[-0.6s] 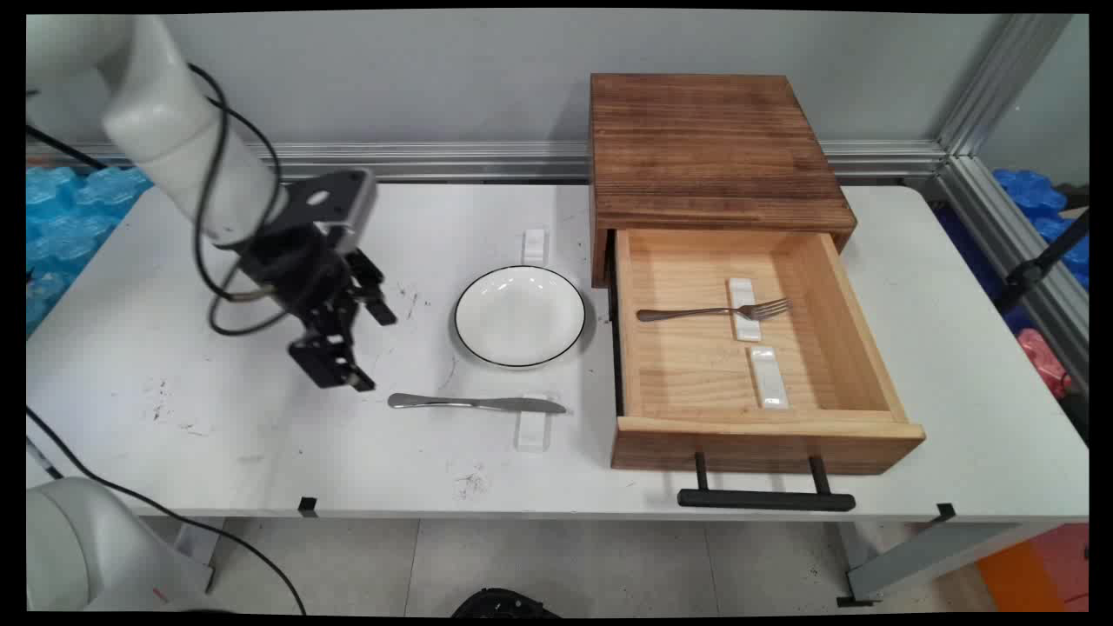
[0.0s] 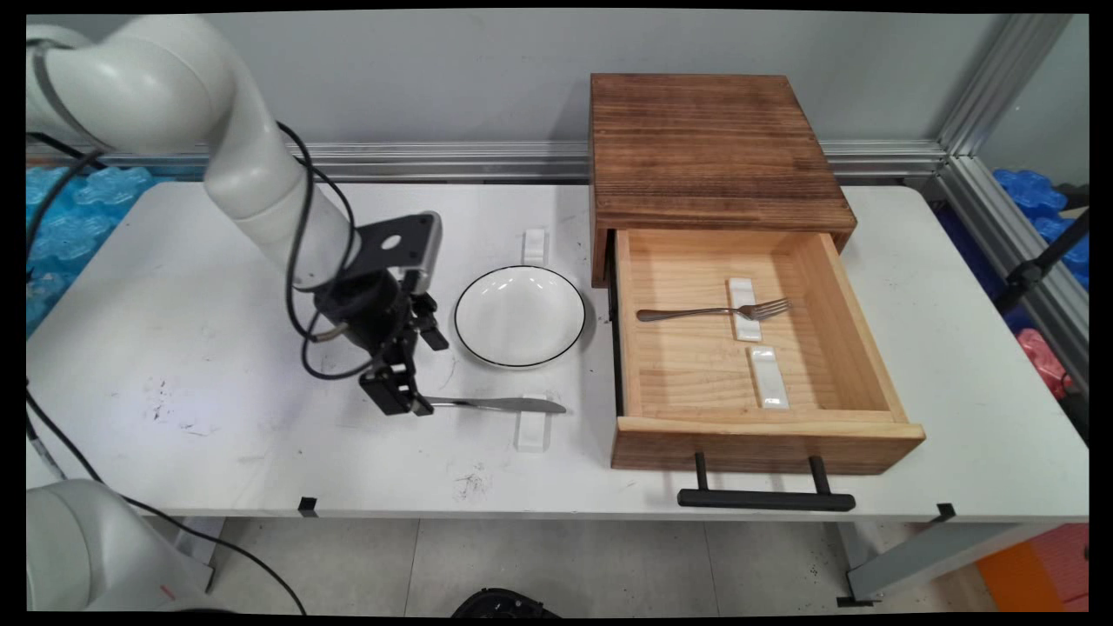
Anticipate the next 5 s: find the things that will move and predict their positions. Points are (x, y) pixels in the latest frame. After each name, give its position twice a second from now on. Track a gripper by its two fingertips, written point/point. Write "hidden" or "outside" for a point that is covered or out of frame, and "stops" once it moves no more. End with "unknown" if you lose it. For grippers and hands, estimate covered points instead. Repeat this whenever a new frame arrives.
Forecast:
silver table knife: (478, 403) (478, 403) (478, 403) (478, 403) (472, 402) (465, 402) (444, 397) (429, 379) (467, 320) (542, 276) (649, 266)
robot gripper: (426, 410)/(442, 346) (441, 418)/(455, 356) (456, 425)/(469, 365) (471, 419)/(478, 385) (465, 412)/(470, 391) (458, 405)/(461, 397) (436, 403)/(440, 394) (420, 384)/(425, 375) (457, 328)/(461, 318) (530, 284)/(534, 275) (637, 275)/(639, 266)

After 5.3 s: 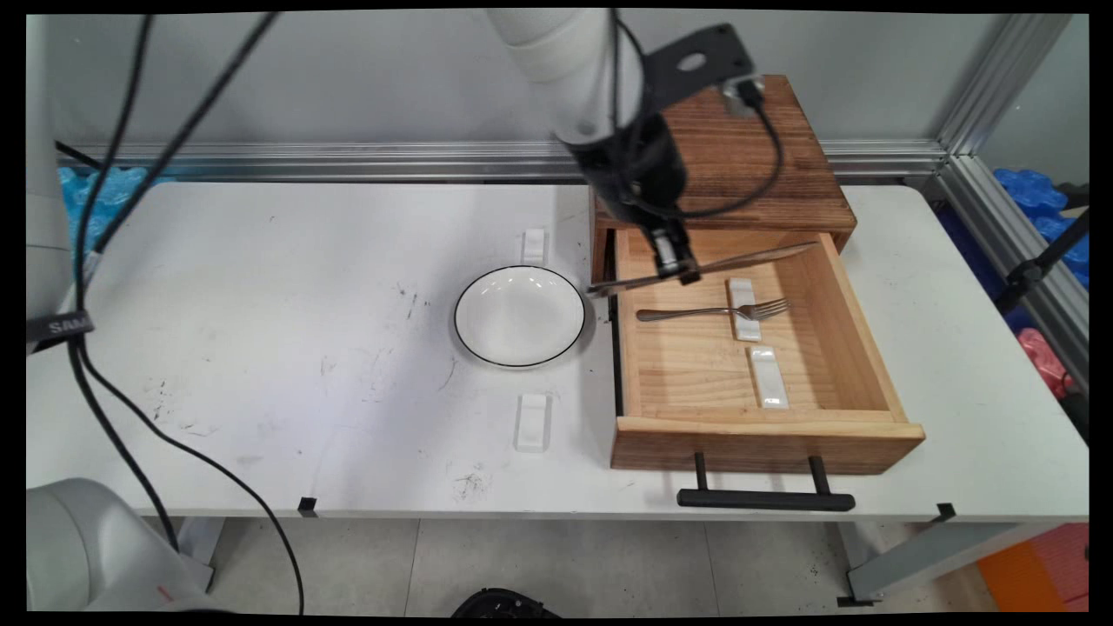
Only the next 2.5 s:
silver table knife: (701, 270) (740, 304) (763, 337) (756, 357) (749, 367) (748, 370)
robot gripper: (690, 278)/(690, 270) (725, 314)/(725, 304) (745, 348)/(745, 337) (740, 368)/(740, 357) (735, 377)/(735, 367) (734, 381)/(734, 370)

